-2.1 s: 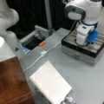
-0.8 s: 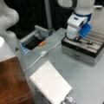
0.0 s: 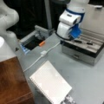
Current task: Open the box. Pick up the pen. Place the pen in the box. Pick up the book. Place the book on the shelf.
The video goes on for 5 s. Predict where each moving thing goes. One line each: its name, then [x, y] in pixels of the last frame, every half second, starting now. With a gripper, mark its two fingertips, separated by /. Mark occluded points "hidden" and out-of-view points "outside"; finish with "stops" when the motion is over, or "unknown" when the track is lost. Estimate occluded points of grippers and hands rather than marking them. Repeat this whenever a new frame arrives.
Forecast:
white robot gripper with blue fingers: [62, 43]/[68, 41] [58, 47]/[65, 45] [53, 57]/[60, 55] [52, 63]/[57, 63] [51, 64]/[55, 65] [50, 64]/[53, 65] [50, 64]/[53, 65] [51, 64]/[51, 64] [51, 64]/[51, 64] [50, 65]/[51, 65] [50, 66]/[50, 66]

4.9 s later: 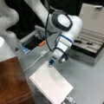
white spiral notebook: [51, 83] [51, 83] [50, 82] [49, 80] [48, 77] [50, 70] [52, 63] [49, 57] [42, 51] [32, 47] [20, 48]
white robot gripper with blue fingers: [50, 66]/[50, 66] [50, 66]/[50, 66] [49, 64]/[49, 64] [48, 61]/[49, 62] [50, 58]/[50, 59] [52, 51]/[53, 51] [55, 43]/[56, 44] [54, 37]/[54, 38] [48, 31]/[49, 32] [41, 27]/[41, 27] [31, 26]/[32, 27]

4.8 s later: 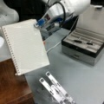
white spiral notebook: [26, 46] [12, 50] [5, 56] [0, 61] [0, 66] [0, 67] stops
white robot gripper with blue fingers: [36, 25]/[36, 26] [24, 28]/[24, 29] [15, 34]/[15, 35] [7, 40]/[8, 41] [3, 43]/[5, 44] [4, 40]/[8, 43] [17, 31]/[22, 35] [28, 25]/[34, 27] [37, 30]/[44, 29] [42, 36]/[49, 33] [44, 44]/[51, 41]

